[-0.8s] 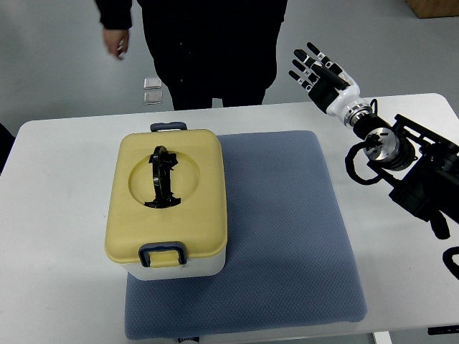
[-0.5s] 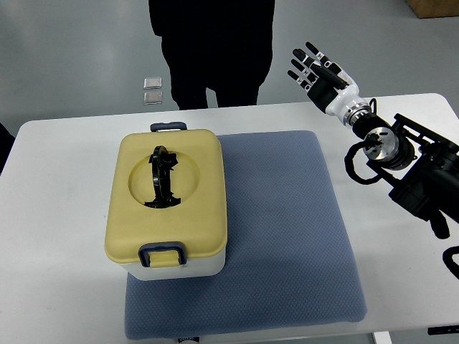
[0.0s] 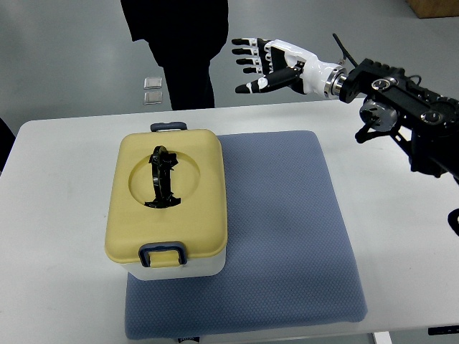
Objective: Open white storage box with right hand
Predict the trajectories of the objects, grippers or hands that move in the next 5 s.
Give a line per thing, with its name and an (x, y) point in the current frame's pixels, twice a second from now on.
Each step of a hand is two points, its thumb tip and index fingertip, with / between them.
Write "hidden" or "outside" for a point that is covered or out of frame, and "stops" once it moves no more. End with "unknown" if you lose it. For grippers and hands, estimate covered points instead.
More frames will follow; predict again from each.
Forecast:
yellow lid with black handle: (167, 193) (167, 193) (167, 193) (167, 193) (167, 193) (162, 180) (177, 158) (287, 125) (334, 152) (308, 172) (288, 188)
white and black robot hand: (237, 90)/(233, 42) (217, 120)/(186, 71) (197, 151)/(140, 100) (186, 162)/(131, 120) (174, 174)/(122, 139) (166, 154)/(129, 137) (181, 123)/(159, 123) (291, 93)/(270, 91) (338, 131)/(321, 128) (317, 163)/(288, 140) (293, 169)/(261, 127)

